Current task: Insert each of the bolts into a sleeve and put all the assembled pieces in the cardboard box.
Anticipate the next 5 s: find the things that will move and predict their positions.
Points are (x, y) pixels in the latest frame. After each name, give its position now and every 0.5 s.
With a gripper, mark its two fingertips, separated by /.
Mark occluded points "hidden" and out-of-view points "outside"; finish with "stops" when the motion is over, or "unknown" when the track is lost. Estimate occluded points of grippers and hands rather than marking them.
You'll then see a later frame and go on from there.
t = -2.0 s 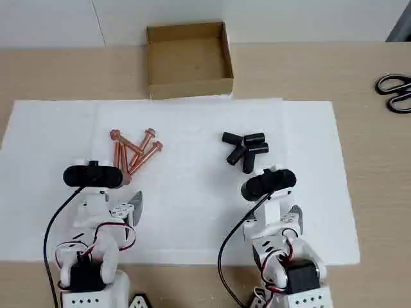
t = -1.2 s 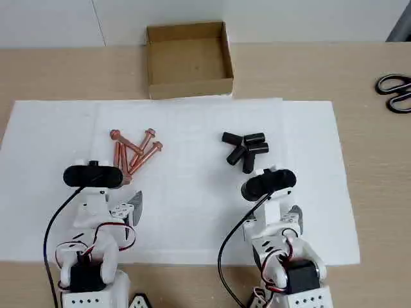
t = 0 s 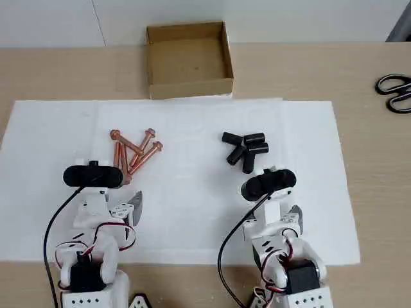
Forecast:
left gripper: (105, 191)/(141, 191) (105, 191)/(141, 191) (105, 191)/(141, 191) (105, 191)/(141, 191) (98, 189)/(134, 188) (57, 177)/(100, 169) (49, 171)/(97, 162) (44, 167)/(96, 159) (51, 175)/(100, 168) (57, 183)/(104, 178) (63, 189)/(108, 185)
right gripper: (252, 212)/(296, 205) (252, 212)/(296, 205) (252, 212)/(296, 205) (252, 212)/(296, 205) (264, 206)/(309, 205) (323, 176)/(376, 203) (338, 137)/(390, 151) (345, 108)/(395, 111) (319, 117)/(363, 122) (293, 127)/(331, 134) (267, 138)/(300, 145)

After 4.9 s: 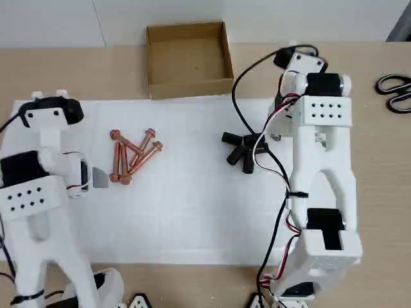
black sleeve: (249, 162) (249, 162) (249, 162) (249, 164) (249, 168) (254, 163) (259, 158) stops
left gripper: (63, 190)/(108, 186) (62, 186)/(107, 182) (62, 186)/(107, 182) (62, 186)/(107, 182) (65, 182)/(109, 178) (84, 162)/(122, 154) (102, 141)/(134, 131) (109, 142)/(139, 132) (111, 146)/(139, 135) (114, 148)/(127, 144) (115, 147)/(126, 143)
right gripper: (272, 135)/(306, 142) (244, 152)/(275, 154) (241, 164)/(270, 163) (241, 165)/(267, 164) (241, 168)/(259, 167) (246, 162)/(262, 162) (251, 156)/(266, 156) stops

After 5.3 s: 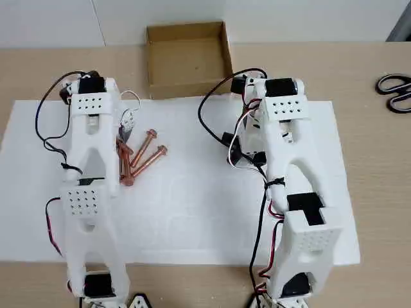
copper bolt: (121, 144) (122, 143) (123, 142) (123, 142) (122, 138) (123, 117) (115, 106) (122, 110) (155, 100) (164, 66) (177, 96)
black sleeve: (259, 157) (259, 157) (259, 157) (259, 157) (259, 157) (261, 151) (277, 125) (288, 143) (269, 165) (255, 166) (243, 170)
left gripper: (116, 146)/(125, 142) (113, 145)/(127, 140) (109, 142)/(127, 137) (113, 141)/(125, 136) (115, 136)/(122, 131) (117, 112)/(125, 108) (110, 99)/(119, 97) (116, 97)/(127, 95) (151, 81)/(164, 81) (156, 58)/(175, 57) (169, 89)/(186, 88)
right gripper: (252, 155)/(266, 155) (252, 155)/(266, 155) (252, 155)/(266, 155) (252, 155)/(266, 155) (252, 155)/(266, 155) (254, 149)/(268, 150) (267, 129)/(286, 129) (277, 143)/(298, 144) (258, 163)/(279, 165) (244, 166)/(264, 167) (234, 171)/(252, 171)

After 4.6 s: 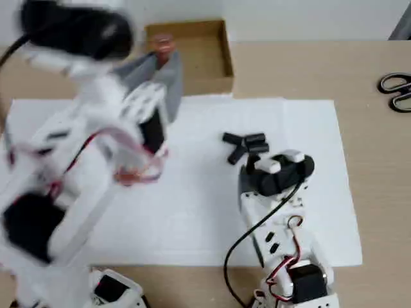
copper bolt: (164, 59) (180, 105) (183, 131) (189, 140) (195, 143) (197, 148) (198, 148) (198, 148) (197, 148) (198, 151) (201, 156)
black sleeve: (253, 166) (241, 171) (232, 174) (220, 180) (209, 186) stops
left gripper: (155, 53)/(176, 52) (173, 98)/(188, 96) (176, 124)/(190, 122) (182, 133)/(197, 131) (187, 136)/(203, 135) (189, 141)/(206, 140) (191, 141)/(207, 141) (191, 141)/(207, 141) (190, 142)/(206, 140) (191, 145)/(207, 143) (194, 150)/(209, 148)
right gripper: (243, 167)/(262, 167) (231, 171)/(250, 171) (222, 175)/(241, 175) (210, 181)/(229, 180) (200, 192)/(217, 185) stops

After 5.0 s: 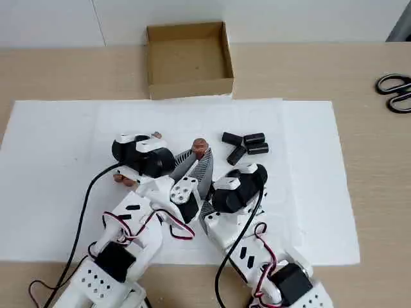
copper bolt: (201, 156) (204, 166) (204, 174) (206, 183) (230, 180) (247, 132) (249, 58) (234, 48) (215, 54) hidden hidden
black sleeve: (207, 188) hidden hidden (207, 191) (230, 185) (247, 137) (249, 62) (234, 52) (214, 58) hidden hidden
left gripper: (194, 150)/(209, 148) (196, 160)/(211, 160) (195, 168)/(211, 171) (177, 165)/(208, 173) (107, 160)/(148, 164) (61, 163)/(107, 162) (51, 169)/(101, 168) stops
right gripper: (200, 194)/(215, 187) (198, 196)/(215, 189) (198, 197)/(214, 189) (197, 198)/(214, 189) (221, 190)/(238, 184) (237, 138)/(256, 136) (238, 60)/(258, 62) (224, 50)/(242, 52) (207, 57)/(222, 58) (200, 60)/(222, 60) (213, 39)/(246, 36)

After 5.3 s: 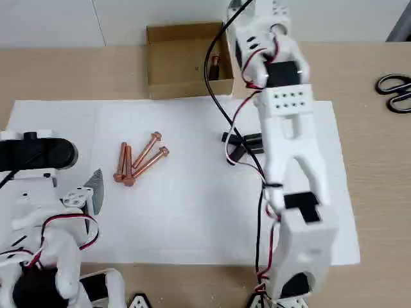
right gripper: (231, 6)/(270, 2) (258, 62)/(314, 61) (256, 132)/(307, 129) (247, 139)/(292, 136) (240, 132)/(283, 129) (233, 125)/(270, 126) (225, 137)/(255, 145) (222, 149)/(249, 159) (224, 150)/(248, 159) (226, 151)/(246, 160) (227, 151)/(245, 160)

